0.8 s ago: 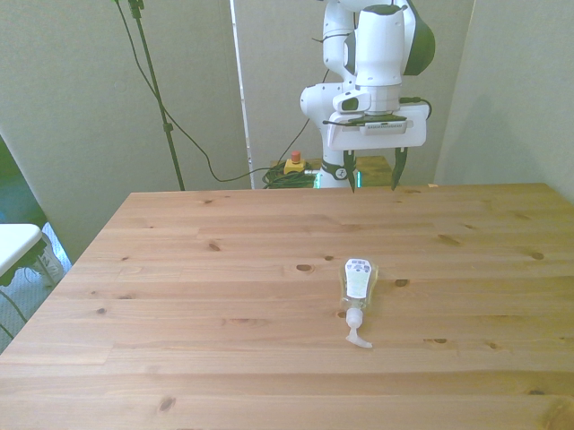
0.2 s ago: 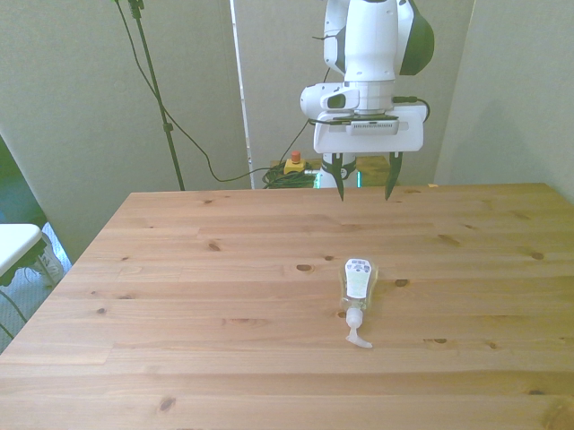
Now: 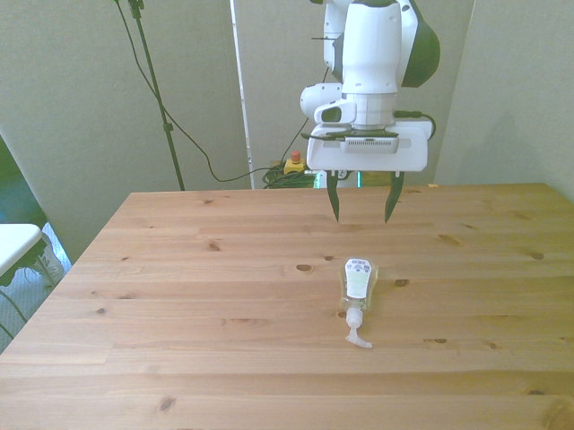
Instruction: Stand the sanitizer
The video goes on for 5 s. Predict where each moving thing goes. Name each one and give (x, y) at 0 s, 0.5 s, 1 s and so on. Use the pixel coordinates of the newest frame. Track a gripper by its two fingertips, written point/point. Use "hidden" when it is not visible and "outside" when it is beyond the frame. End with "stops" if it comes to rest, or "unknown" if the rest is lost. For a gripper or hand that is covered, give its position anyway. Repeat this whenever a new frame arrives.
clear sanitizer pump bottle: (358, 296) (358, 296) (358, 296) (358, 296) (355, 295) (353, 294) (353, 294) (345, 292) (325, 288) (305, 285) (300, 288)
robot gripper: (338, 222)/(386, 223) (352, 280)/(406, 285) (334, 318)/(389, 329) (319, 329)/(372, 342) (325, 331)/(359, 339) (331, 332)/(350, 337) (331, 320)/(346, 324) (320, 294)/(336, 299) (303, 274)/(317, 282) (286, 254)/(297, 264) (283, 254)/(293, 263)

